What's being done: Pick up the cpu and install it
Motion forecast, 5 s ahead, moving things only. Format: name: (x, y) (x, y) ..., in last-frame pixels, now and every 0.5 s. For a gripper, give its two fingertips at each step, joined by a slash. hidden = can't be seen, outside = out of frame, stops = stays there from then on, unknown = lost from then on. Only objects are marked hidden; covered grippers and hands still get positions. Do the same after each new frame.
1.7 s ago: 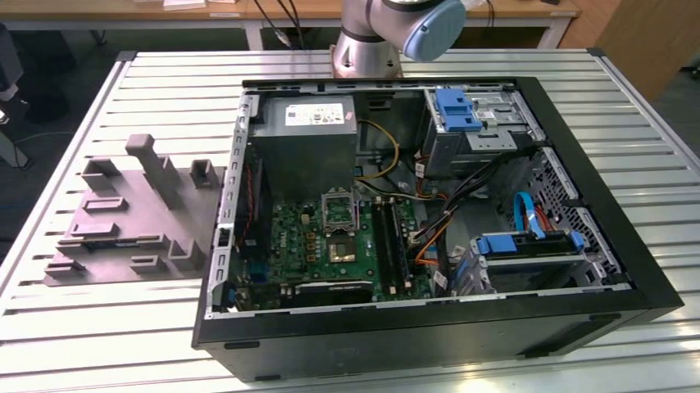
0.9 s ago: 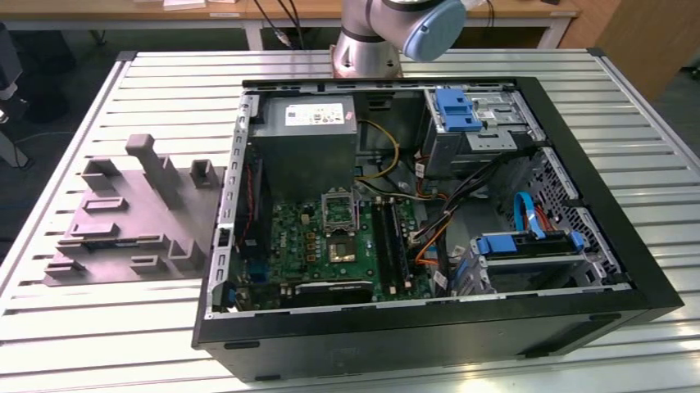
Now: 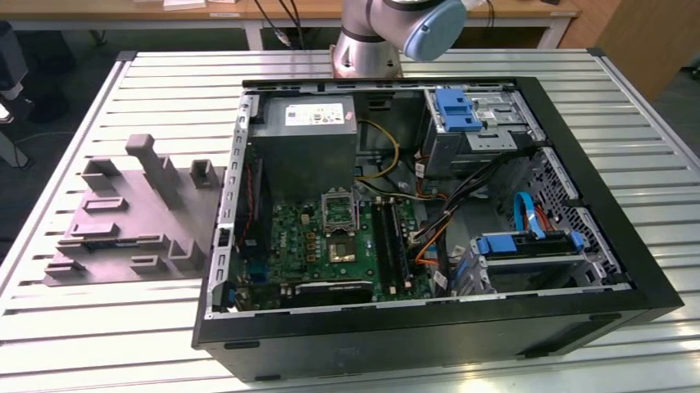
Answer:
gripper: (23, 121)/outside (30, 120)/outside (32, 120)/outside (34, 120)/outside (36, 120)/(1, 120) (38, 120)/(3, 120) stops

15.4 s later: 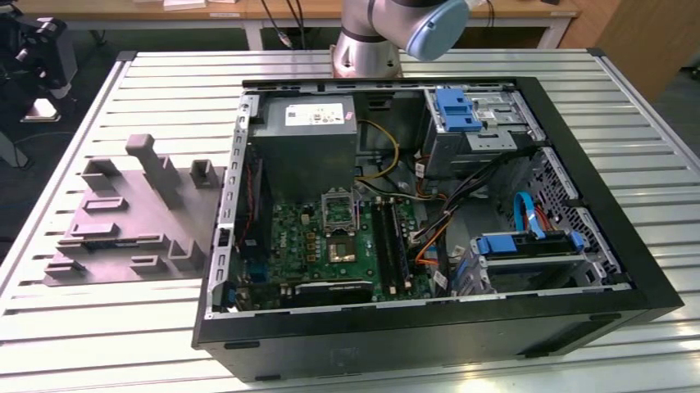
gripper: (69, 118)/(34, 119) (71, 118)/(35, 119) (72, 118)/(37, 119) (73, 118)/(38, 119) (74, 118)/(39, 119) (75, 118)/(40, 119) (77, 118)/(42, 119) (80, 118)/(44, 119) stops

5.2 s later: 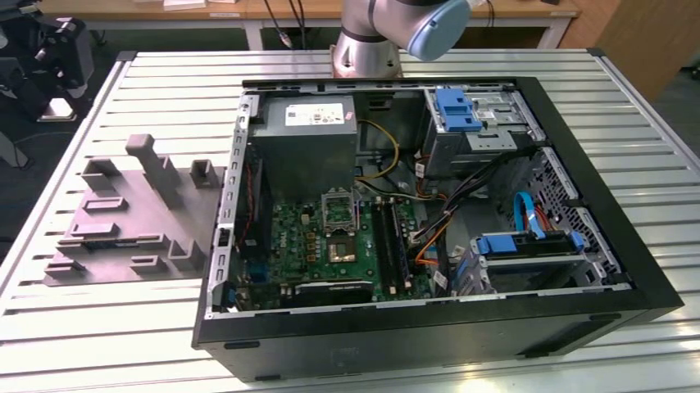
gripper: (85, 118)/(50, 118) (86, 118)/(51, 118) (87, 118)/(52, 118) (89, 118)/(54, 118) (92, 117)/(57, 118) (95, 117)/(61, 118) (98, 117)/(63, 118) (101, 117)/(66, 118) stops

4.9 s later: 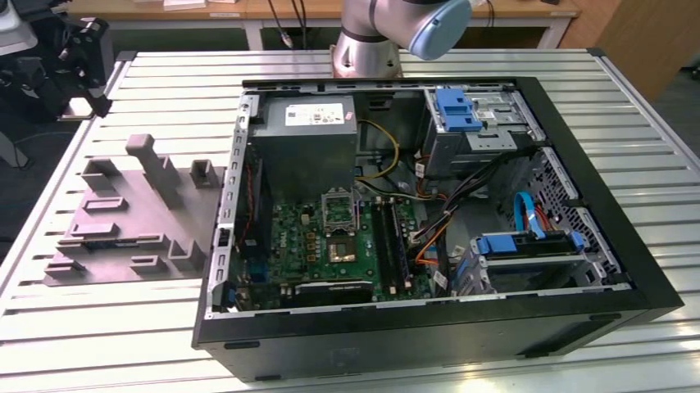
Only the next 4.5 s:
gripper: (104, 117)/(69, 118) (104, 117)/(69, 118) (108, 117)/(74, 117) (112, 117)/(77, 117) (114, 117)/(79, 117) (115, 116)/(81, 117) stops

